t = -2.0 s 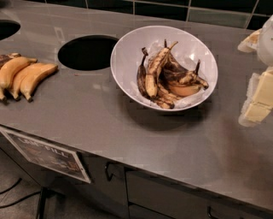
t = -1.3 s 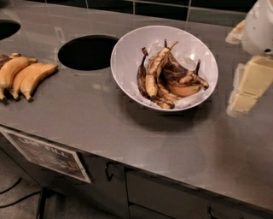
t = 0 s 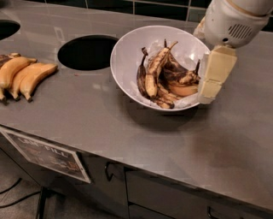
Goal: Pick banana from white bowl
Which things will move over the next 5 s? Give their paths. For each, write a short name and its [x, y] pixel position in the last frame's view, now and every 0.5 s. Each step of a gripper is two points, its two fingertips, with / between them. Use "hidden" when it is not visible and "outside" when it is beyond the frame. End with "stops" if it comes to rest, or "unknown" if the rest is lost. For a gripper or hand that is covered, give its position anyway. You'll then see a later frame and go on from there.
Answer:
robot gripper with cream fingers: [204, 101]/[195, 36] [193, 97]/[190, 39] [189, 96]/[187, 39] [186, 97]/[183, 41] [184, 100]/[181, 44] [184, 101]/[181, 47] [185, 99]/[182, 48] [185, 99]/[184, 53] [186, 98]/[187, 60] [187, 94]/[187, 64] [188, 92]/[188, 63]

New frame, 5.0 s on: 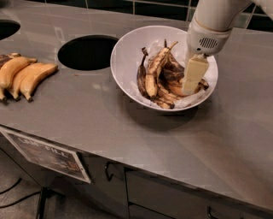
robot gripper with cream fingers: [188, 92]/[188, 63] [186, 86]/[187, 68] [185, 87]/[186, 68] [182, 90]/[183, 69] [180, 92]/[181, 70] [178, 92]/[180, 71] [179, 92]/[180, 71] [180, 91]/[181, 70] [181, 93]/[182, 68] [181, 93]/[183, 69] [181, 90]/[184, 71]

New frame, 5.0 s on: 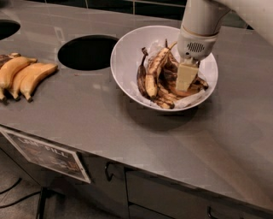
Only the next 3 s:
dark brown overripe banana: [181, 77] [182, 77] [182, 77] [182, 73] [183, 68] [184, 60] [188, 44]
robot gripper with cream fingers: [181, 90]/[184, 71] [182, 87]/[185, 74] [183, 86]/[186, 74] [188, 80]/[190, 68] [193, 74]/[194, 62] [197, 64]/[198, 53] [201, 50]/[201, 39]

